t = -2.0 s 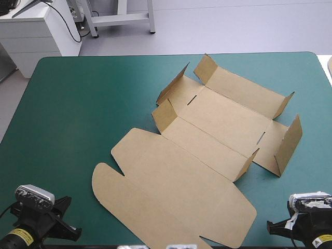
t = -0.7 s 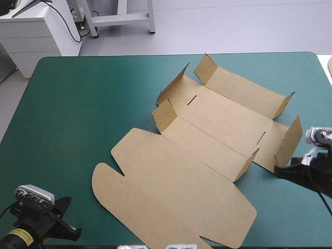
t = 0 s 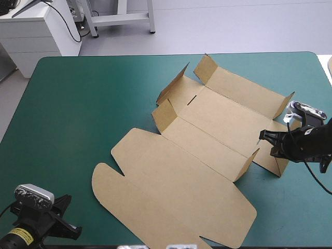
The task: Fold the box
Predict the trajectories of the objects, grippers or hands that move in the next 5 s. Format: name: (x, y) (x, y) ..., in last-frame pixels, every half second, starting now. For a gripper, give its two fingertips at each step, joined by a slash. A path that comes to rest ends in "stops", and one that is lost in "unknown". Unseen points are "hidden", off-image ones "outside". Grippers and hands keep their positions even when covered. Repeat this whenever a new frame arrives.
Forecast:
brown cardboard box: (198, 155) (198, 155) (198, 155) (198, 155) (194, 153) (198, 144) (184, 144) (166, 151) (161, 159) (161, 167) (161, 171)
right gripper: (271, 154)/(294, 161) (259, 156)/(276, 163) (246, 159)/(258, 165) (247, 162)/(252, 164) (248, 151)/(252, 152) (242, 116)/(245, 116) (212, 107)/(214, 105) (182, 107)/(184, 105) (171, 110)/(172, 108) (167, 114)/(168, 112) (165, 118)/(166, 110)

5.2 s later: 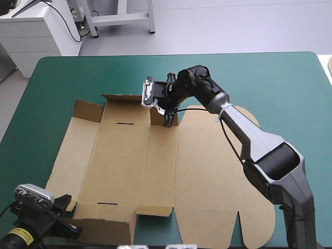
left gripper: (37, 193)/(70, 196) (37, 193)/(70, 196) (37, 193)/(69, 196) (38, 190)/(69, 193) (44, 173)/(74, 177) (51, 156)/(80, 161) (42, 149)/(69, 151) (14, 153)/(39, 151) (24, 161)/(43, 158) (42, 170)/(54, 166) (59, 178)/(64, 173)
right gripper: (165, 119)/(167, 106) (181, 105)/(190, 92) (223, 102)/(241, 89) (259, 102)/(284, 91) (263, 123)/(290, 115) (268, 143)/(296, 139) (271, 154)/(300, 152) stops

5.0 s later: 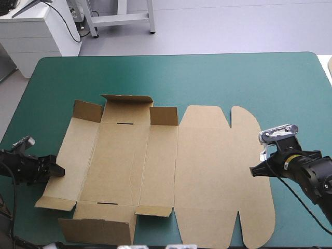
brown cardboard box: (161, 172) (162, 172) (163, 171) (164, 169) (167, 159) (174, 150) (188, 163) (197, 168) (203, 166) stops
left gripper: (58, 178)/(64, 173) (65, 176)/(69, 172) (72, 174)/(75, 170) (80, 166)/(82, 163) (90, 139)/(92, 138) (114, 116)/(116, 117) (155, 98)/(156, 100) (177, 94)/(177, 97) (187, 95)/(187, 98) stops
right gripper: (270, 154)/(299, 151) (270, 154)/(299, 151) (270, 154)/(299, 151) (270, 155)/(299, 152) (269, 156)/(299, 153) (269, 156)/(298, 153) (269, 156)/(298, 154) (267, 150)/(296, 148) (265, 140)/(294, 140) (268, 115)/(296, 115) (277, 93)/(304, 96)

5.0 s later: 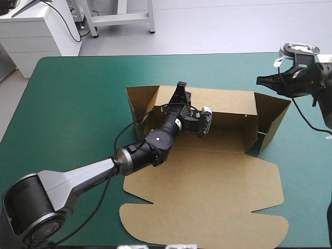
left gripper: (188, 93)/(188, 98) (188, 93)/(188, 97) (188, 93)/(188, 97) (188, 93)/(188, 97) (188, 93)/(188, 97) (188, 93)/(188, 97) (189, 93)/(189, 100) (193, 95)/(192, 110) (204, 102)/(201, 124) (172, 97)/(186, 124) (107, 80)/(142, 103)
right gripper: (278, 93)/(305, 95) (274, 95)/(299, 96) (265, 109)/(286, 108) (256, 124)/(274, 119) (249, 131)/(264, 126) (245, 129)/(259, 126) (246, 123)/(253, 123) (248, 122)/(253, 121) (249, 121)/(253, 120) stops

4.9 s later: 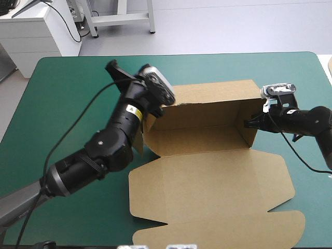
brown cardboard box: (211, 167) (195, 170) (192, 170) (186, 163) (185, 162) (189, 164) (193, 166) (196, 152) (200, 133) (205, 125) (199, 126)
left gripper: (122, 83)/(158, 113) (59, 72)/(93, 78) (28, 110)/(58, 113) (28, 111)/(56, 114) (27, 111)/(56, 114) (28, 111)/(56, 114) (28, 111)/(57, 114) (58, 96)/(77, 99) (98, 75)/(105, 78) (130, 70)/(131, 73) (135, 75)/(136, 78)
right gripper: (250, 119)/(254, 118) (243, 119)/(247, 118) (228, 113)/(232, 113) (224, 111)/(231, 111) (228, 98)/(243, 98) (226, 104)/(238, 104) (224, 113)/(230, 112) (234, 102)/(238, 101) (249, 82)/(253, 82) (257, 74)/(261, 74) (246, 74)/(251, 74)

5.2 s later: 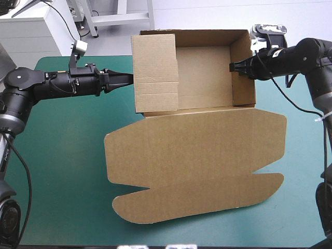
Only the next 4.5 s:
brown cardboard box: (195, 127) (190, 132) (185, 137) (180, 143) (174, 143) (168, 144) (169, 162) (168, 167) stops
left gripper: (135, 77)/(135, 80) (132, 87)/(136, 88) (129, 97)/(136, 95) (126, 106)/(136, 103) (118, 108)/(125, 106) (112, 111)/(115, 110) (120, 118)/(124, 117) (120, 124)/(127, 124) (108, 118)/(130, 118) (79, 102)/(106, 105)
right gripper: (240, 73)/(245, 73) (231, 78)/(236, 78) (223, 82)/(227, 82) (214, 86)/(218, 86) (212, 90)/(216, 90) (210, 94)/(215, 94) (207, 109)/(211, 109) (204, 115)/(210, 114) (200, 108)/(218, 107) (202, 98)/(224, 96)

